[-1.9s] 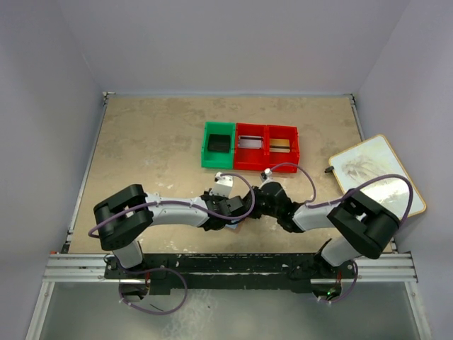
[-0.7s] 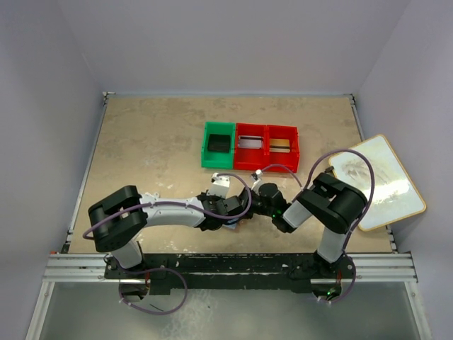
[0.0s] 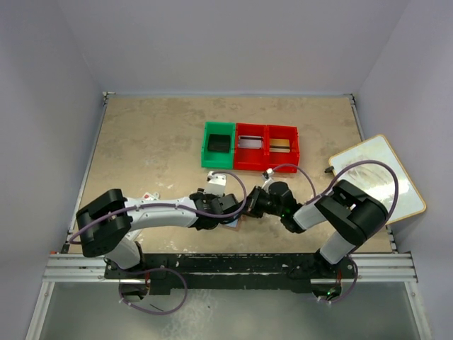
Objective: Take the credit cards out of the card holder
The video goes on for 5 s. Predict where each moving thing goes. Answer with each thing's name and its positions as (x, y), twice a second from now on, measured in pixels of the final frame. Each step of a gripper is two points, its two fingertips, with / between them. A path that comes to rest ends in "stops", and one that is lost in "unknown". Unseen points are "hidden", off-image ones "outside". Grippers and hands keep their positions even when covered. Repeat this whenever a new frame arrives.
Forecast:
black credit card: hidden hidden hidden hidden hidden (220, 215) (220, 214) (223, 202) (246, 170) (236, 143) (220, 142)
robot's left gripper: (201, 209)/(211, 211) (218, 213)/(222, 214) (217, 215)/(220, 216) (217, 215)/(219, 215) (213, 211)/(216, 211) (207, 213)/(209, 214) (212, 213)/(214, 213) (205, 207)/(208, 207) (171, 182)/(190, 178) (145, 175)/(166, 171) (137, 173)/(159, 168)
robot's right gripper: (233, 208)/(233, 208) (231, 208)/(231, 209) (227, 206)/(228, 207) (222, 205)/(223, 206) (222, 211)/(222, 211) (224, 211)/(224, 211) (222, 211)/(223, 211) (225, 205)/(225, 205) (248, 166)/(248, 166) (239, 139)/(239, 139) (217, 131)/(217, 131)

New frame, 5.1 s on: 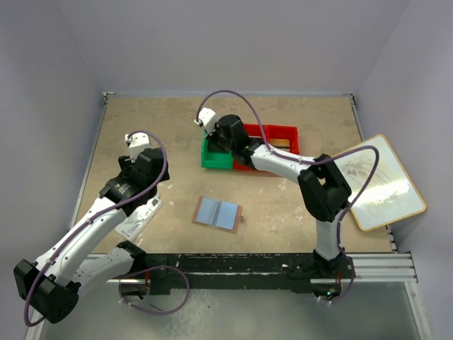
robot's left gripper: (137, 173)/(159, 167) (136, 172)/(158, 167) (138, 172)/(160, 167) (139, 172)/(160, 168) (139, 172)/(160, 168) (140, 172)/(161, 168) (140, 172)/(161, 169) (140, 173)/(161, 169) (140, 173)/(161, 169) (126, 172)/(149, 165) (123, 172)/(145, 164)
robot's right gripper: (216, 134)/(216, 134) (219, 137)/(219, 137) (218, 139)/(218, 138) (215, 142)/(217, 136) (209, 139)/(209, 139) (213, 153)/(213, 153) (216, 147)/(216, 147) (221, 145)/(221, 145) (214, 140)/(219, 138) (200, 195)/(217, 191) (199, 203)/(216, 200)

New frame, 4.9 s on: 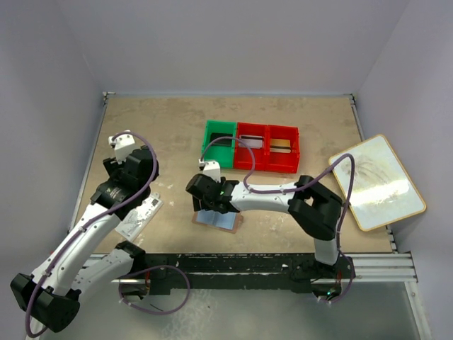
brown card holder with blue sleeves: (217, 215) (217, 216) (217, 217) (219, 217) (223, 217) (227, 217) (229, 217) (231, 217) (232, 217) (232, 215) (231, 213)
robot's left gripper: (123, 172)/(145, 164) (123, 172)/(146, 164) (123, 172)/(146, 164) (127, 172)/(149, 165) (143, 174)/(163, 169) (185, 192)/(197, 189) (199, 207)/(210, 206) (204, 207)/(215, 206) (220, 218)/(229, 217) (228, 218)/(230, 218) (223, 214)/(224, 214)
robot's right gripper: (199, 202)/(216, 199) (199, 206)/(217, 203) (200, 210)/(214, 208) (203, 209)/(211, 209) (207, 209)/(215, 209) (214, 208)/(220, 208) (216, 208)/(223, 209) (221, 208)/(226, 209) (222, 207)/(227, 208) (223, 205)/(230, 206) (236, 192)/(250, 196)

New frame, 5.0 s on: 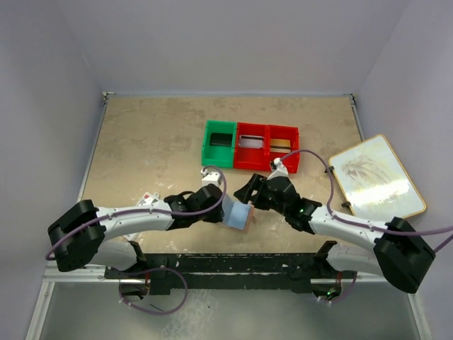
brown card holder with blue sleeves: (231, 212) (232, 215) (232, 216) (232, 216) (231, 216) (231, 216) (231, 216) (235, 218) (236, 220) stops
robot's left gripper: (223, 214)/(224, 214) (232, 219)/(240, 222) (226, 207)/(243, 212) (196, 195)/(213, 195) (180, 191)/(198, 189) (180, 194)/(198, 191) (188, 196)/(205, 195) (200, 198)/(214, 198) (217, 204)/(226, 206) (223, 213)/(226, 214) (221, 214)/(222, 215)
robot's right gripper: (235, 193)/(248, 197) (252, 193)/(266, 199) (252, 194)/(265, 199) (240, 195)/(245, 196) (213, 196)/(214, 196) (218, 207)/(220, 207) (228, 211)/(230, 211) (232, 214)/(234, 213) (231, 219)/(235, 219) stops

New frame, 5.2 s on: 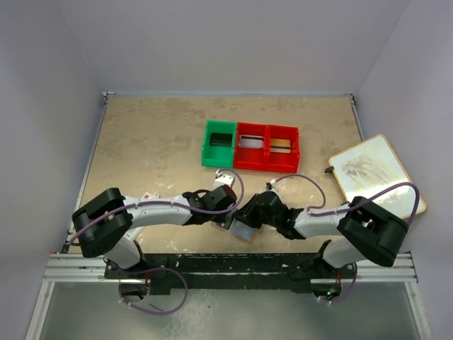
brown card holder with blue sleeves: (236, 224) (236, 224) (238, 222) (238, 221) (238, 220) (238, 219) (238, 219) (237, 218) (235, 215) stops
black credit card: (227, 217) (228, 217) (232, 217) (234, 217) (236, 216) (237, 216) stops
robot's left gripper: (221, 214)/(222, 214) (221, 214)/(222, 214) (219, 214)/(220, 215) (219, 214)/(220, 215) (218, 212)/(220, 212) (225, 214)/(226, 215) (221, 214)/(223, 214) (221, 214)/(223, 214) (217, 211)/(219, 212) (229, 208)/(233, 209) (218, 195)/(225, 196)
robot's right gripper: (234, 214)/(237, 216) (231, 215)/(233, 216) (239, 214)/(239, 214) (239, 215)/(240, 216) (237, 215)/(238, 216) (238, 214)/(238, 214) stops

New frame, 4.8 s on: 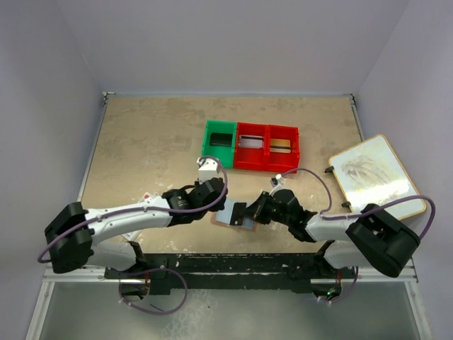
black credit card: (238, 213) (237, 213) (238, 214) (241, 205) (246, 194) (241, 178) (232, 160) (224, 143) hidden hidden hidden
robot's left gripper: (217, 197)/(224, 198) (230, 214)/(233, 214) (230, 216)/(231, 216) (222, 211)/(224, 211) (209, 199)/(218, 200) (162, 168)/(184, 165) (144, 169)/(167, 166) (140, 169)/(163, 164) (132, 167)/(156, 161) stops
robot's right gripper: (241, 212)/(241, 212) (240, 211)/(240, 211) (239, 212)/(239, 212) (242, 206)/(242, 206) (248, 192)/(248, 192) (242, 180)/(242, 180) (242, 165)/(242, 165) (225, 145)/(225, 145) (215, 133)/(215, 133) (216, 134)/(216, 134) (219, 133)/(219, 133)

